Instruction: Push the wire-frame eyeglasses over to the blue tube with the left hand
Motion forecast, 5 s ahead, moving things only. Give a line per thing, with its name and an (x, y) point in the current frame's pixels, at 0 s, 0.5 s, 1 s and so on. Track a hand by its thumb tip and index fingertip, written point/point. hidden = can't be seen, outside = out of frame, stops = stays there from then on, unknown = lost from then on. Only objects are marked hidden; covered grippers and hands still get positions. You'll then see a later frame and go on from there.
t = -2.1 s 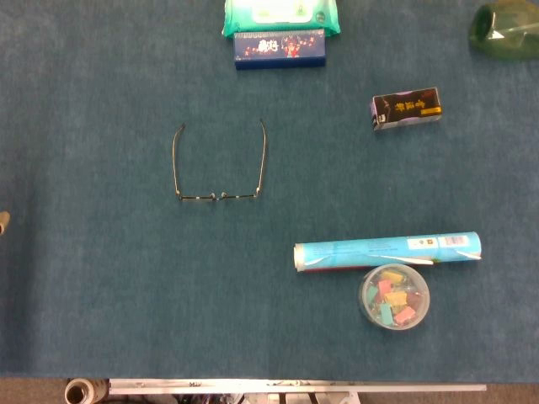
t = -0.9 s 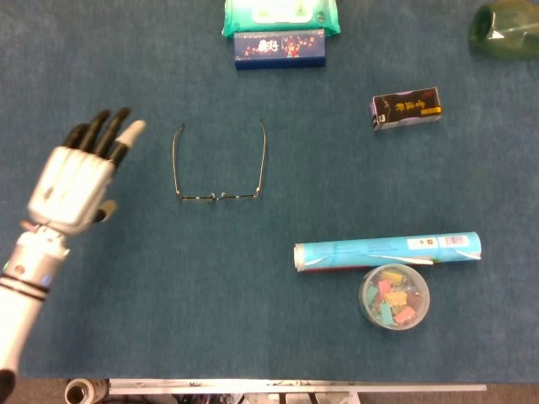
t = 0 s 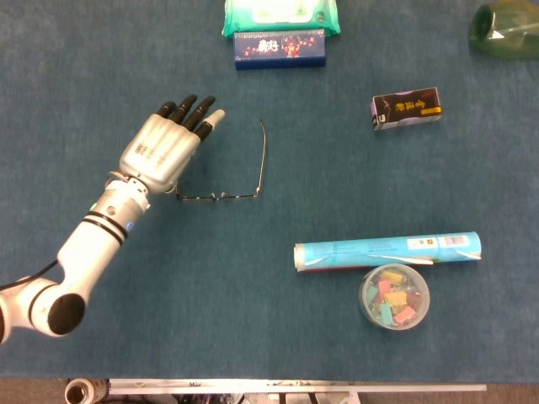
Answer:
wire-frame eyeglasses: (220, 171) (220, 171) (219, 173) (220, 189) (220, 210) stops
left robot hand: (175, 183)/(222, 112) (193, 187)/(241, 119) (196, 192)/(244, 125) (197, 203)/(246, 137) (198, 217)/(247, 151) (187, 223)/(233, 154) (147, 217)/(183, 138) (114, 201)/(141, 119) (129, 194)/(154, 119) (165, 198)/(195, 129) (192, 206)/(228, 138)

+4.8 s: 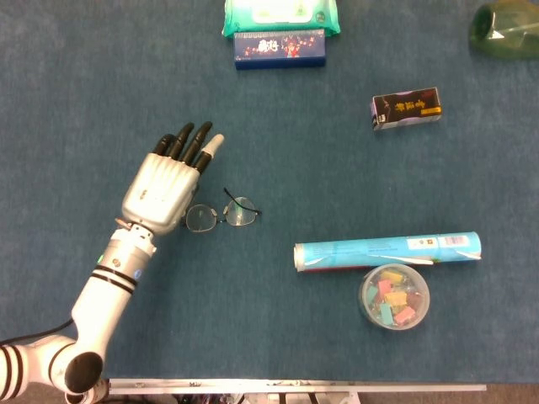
wire-frame eyeglasses: (221, 212) (221, 212) (221, 212) (221, 211) (221, 211) (230, 209) stops
left robot hand: (186, 205)/(221, 136) (200, 206)/(237, 141) (197, 209)/(232, 141) (200, 214)/(234, 147) (211, 219)/(247, 157) (217, 220)/(253, 159) (215, 219)/(250, 159) (204, 217)/(238, 153) (188, 197)/(216, 133) (187, 187)/(212, 117) (207, 189)/(233, 113)

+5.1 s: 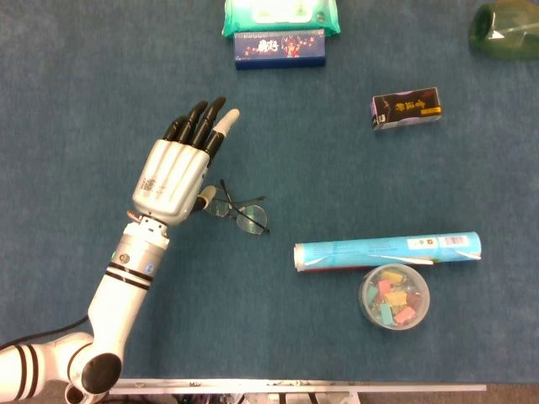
wire-frame eyeglasses: (234, 209) (234, 209) (234, 209) (234, 209) (234, 209) (236, 210) (242, 215) (249, 220) (252, 223) stops
left robot hand: (211, 189)/(237, 111) (210, 186)/(232, 109) (211, 189)/(232, 114) (213, 180)/(235, 101) (225, 196)/(248, 114) (221, 191)/(240, 110) (222, 196)/(242, 117) (225, 205)/(246, 128) (225, 210)/(245, 134) (227, 212)/(247, 135) (232, 213)/(253, 131)

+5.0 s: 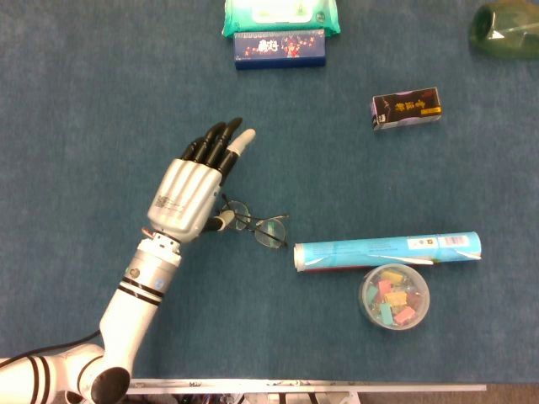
left robot hand: (232, 213)/(253, 131) (247, 214)/(269, 135) (254, 215)/(278, 136) (260, 222)/(283, 144) (261, 227)/(282, 152) (260, 231)/(283, 156) (260, 233)/(281, 159) (255, 229)/(277, 155) (245, 223)/(265, 149) (243, 222)/(261, 150) (219, 221)/(241, 145)

